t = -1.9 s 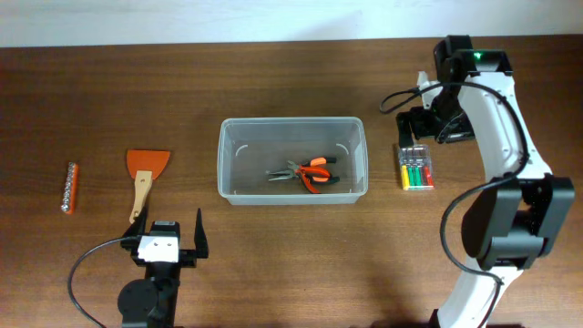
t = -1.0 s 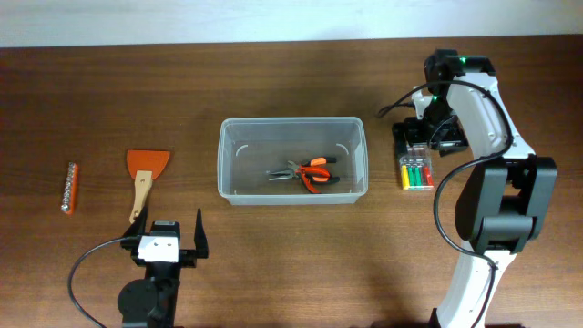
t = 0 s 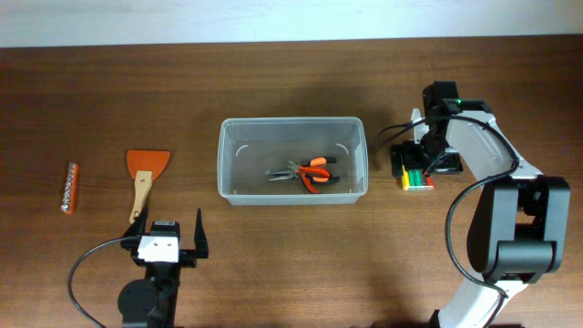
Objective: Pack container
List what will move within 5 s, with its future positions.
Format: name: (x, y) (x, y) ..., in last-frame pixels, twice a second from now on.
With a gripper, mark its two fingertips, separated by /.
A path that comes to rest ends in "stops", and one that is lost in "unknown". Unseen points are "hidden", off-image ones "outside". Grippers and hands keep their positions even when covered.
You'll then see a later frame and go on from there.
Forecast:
clear case of colored screwdrivers: (415, 168) (415, 168) (415, 168) (415, 168) (415, 168) (415, 168) (415, 168) (410, 167) (386, 157) (361, 147) (337, 141)
robot's right gripper: (395, 173)/(435, 172) (403, 168)/(443, 168) (404, 158)/(443, 157) (401, 165)/(440, 164) (394, 171)/(432, 169) (394, 171)/(432, 169) (400, 171)/(427, 170) (402, 168)/(427, 167) (411, 138)/(434, 136) (382, 125)/(406, 118) (310, 143)/(328, 125)

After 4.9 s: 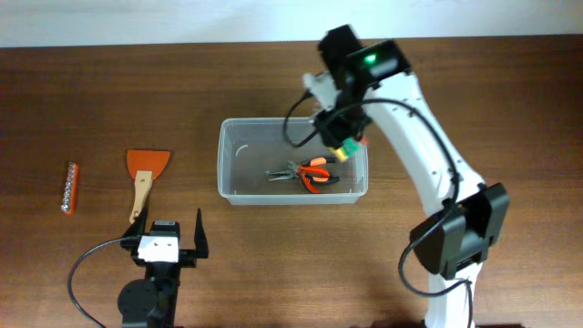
clear case of colored screwdrivers: (341, 139) (325, 146) (308, 153) (304, 158) stops
robot's right gripper: (323, 142)/(342, 125) (294, 146)/(310, 126) (291, 157)/(306, 139) (292, 171)/(306, 154) (298, 174)/(324, 148) (328, 126)/(362, 103) (469, 71)/(531, 66) (503, 115)/(558, 123) (496, 142)/(545, 153) stops

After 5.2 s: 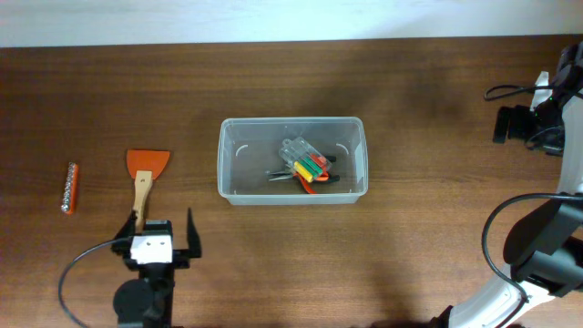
robot's left gripper: (134, 213)/(186, 211) (42, 220)/(107, 205) (58, 178)/(113, 171) (81, 183)/(127, 179) (93, 173)/(139, 175) (106, 179)/(149, 182) (107, 193)/(149, 193) (116, 194)/(157, 193) (117, 190)/(157, 189) (119, 194)/(159, 193) (120, 199)/(160, 198)

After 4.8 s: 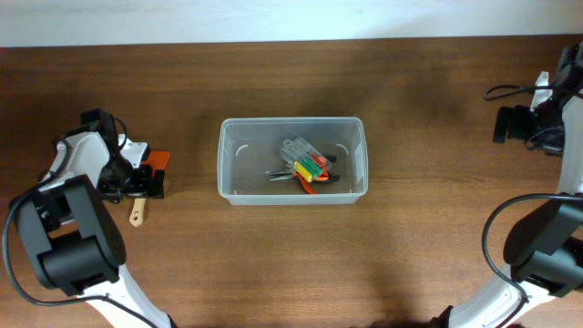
robot's left gripper: (122, 198)/(161, 197) (118, 199)/(158, 198) (118, 198)/(158, 197) (120, 198)/(160, 197) (120, 198)/(160, 197) (120, 199)/(160, 197) (125, 199)/(155, 197) (132, 200)/(149, 199) (135, 203)/(148, 202) stops

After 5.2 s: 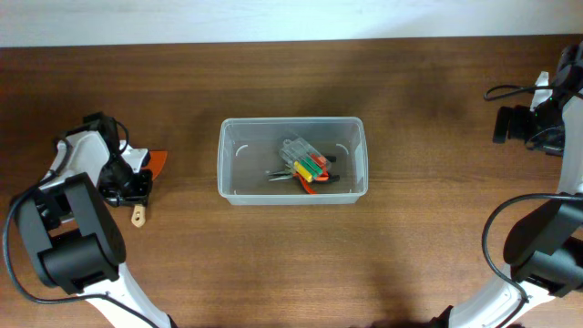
orange scraper with wooden handle: (144, 184) (174, 138) (203, 91) (301, 116) (304, 118) (302, 134) (300, 144) (297, 153) (297, 156) (285, 151) (277, 148)
robot's left gripper: (138, 205)/(144, 205) (129, 158)/(135, 159) (199, 115)/(204, 118) (277, 132)/(281, 137) (282, 136)/(285, 140) (281, 150)/(284, 155) (278, 159)/(281, 164) (275, 165)/(278, 170) (276, 167)/(281, 174) (276, 159)/(286, 173) (246, 90)/(265, 103)

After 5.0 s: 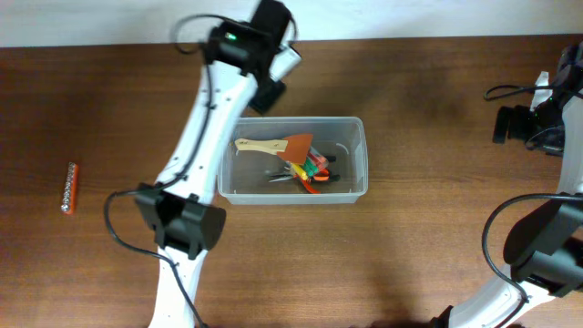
robot's left gripper: (246, 90)/(265, 103) (133, 78)/(178, 82) (16, 136)/(79, 122) (18, 157)/(73, 150) (22, 159)/(75, 156) (36, 177)/(84, 174) (44, 179)/(89, 175) (43, 180)/(87, 175) (37, 178)/(82, 173) (45, 184)/(88, 179) (53, 190)/(94, 184)

